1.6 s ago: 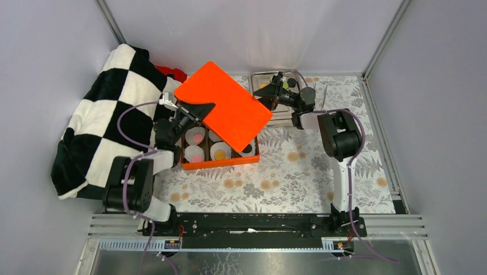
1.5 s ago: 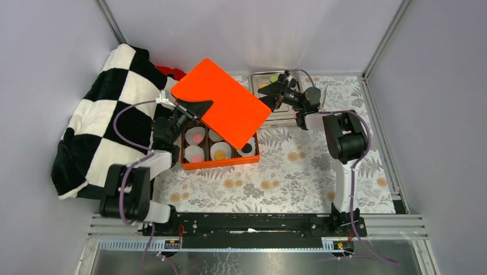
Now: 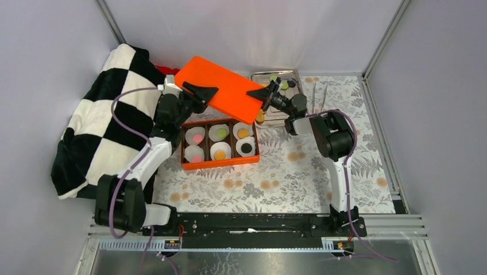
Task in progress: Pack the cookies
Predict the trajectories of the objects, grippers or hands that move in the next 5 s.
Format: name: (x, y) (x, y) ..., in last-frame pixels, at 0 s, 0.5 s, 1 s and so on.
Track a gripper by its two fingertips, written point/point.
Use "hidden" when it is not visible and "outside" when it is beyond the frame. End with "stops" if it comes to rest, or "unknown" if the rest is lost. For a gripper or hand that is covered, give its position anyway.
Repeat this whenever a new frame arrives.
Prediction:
orange box lid: (221, 90) (230, 77) (229, 102) (227, 116) (227, 124) (227, 132) (228, 134) stops
orange cookie box with paper cups: (220, 143) (220, 143) (220, 143) (222, 142) (225, 142) (228, 141) stops
orange cookie: (261, 109) (261, 109) hidden hidden hidden hidden hidden hidden (273, 114) (273, 114) hidden
orange cookie: (259, 118) (259, 118) hidden hidden hidden (272, 122) hidden hidden (274, 122) (274, 122) hidden
pink cookie: hidden (299, 116) hidden hidden hidden hidden hidden hidden (311, 115) hidden hidden
robot's left gripper: (215, 94)/(218, 88) (217, 121)/(217, 121) (190, 95)/(190, 95) (185, 126)/(185, 126) (186, 132)/(186, 132) (190, 134)/(190, 134) (208, 140)/(208, 140) (218, 139)/(218, 139) (222, 137)/(222, 137) (179, 155)/(179, 155) (184, 147)/(184, 147)
robot's right gripper: (246, 93)/(245, 95) (257, 70)/(256, 72) (254, 100)/(254, 101) (232, 118)/(232, 119) (231, 122)/(231, 123) (246, 124)/(247, 125) (249, 126)/(250, 127) (256, 118)/(264, 123) (277, 110)/(278, 110) (283, 129)/(283, 129) (268, 142)/(268, 142)

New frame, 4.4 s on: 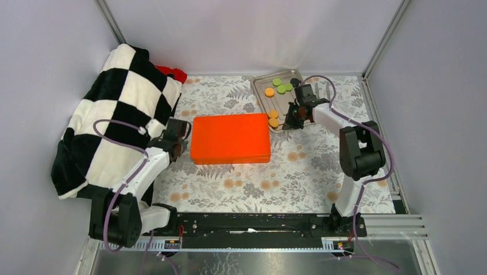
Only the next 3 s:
orange box lid: (231, 137) (231, 137) (237, 137) (240, 139) stops
orange cookie box with paper cups: (231, 141) (231, 141) (237, 141) (240, 142) stops
robot's left gripper: (180, 147)/(180, 147) (184, 150)/(184, 150) (192, 146)/(192, 146) (195, 150)/(195, 150) (194, 135)/(194, 135) (184, 121)/(184, 121) (184, 121)/(184, 121)
robot's right gripper: (283, 128)/(283, 128) (269, 142)/(269, 142) (277, 134)/(277, 134) (277, 127)/(277, 127) (277, 119)/(277, 119) (275, 99)/(294, 100) (276, 99)/(299, 99)

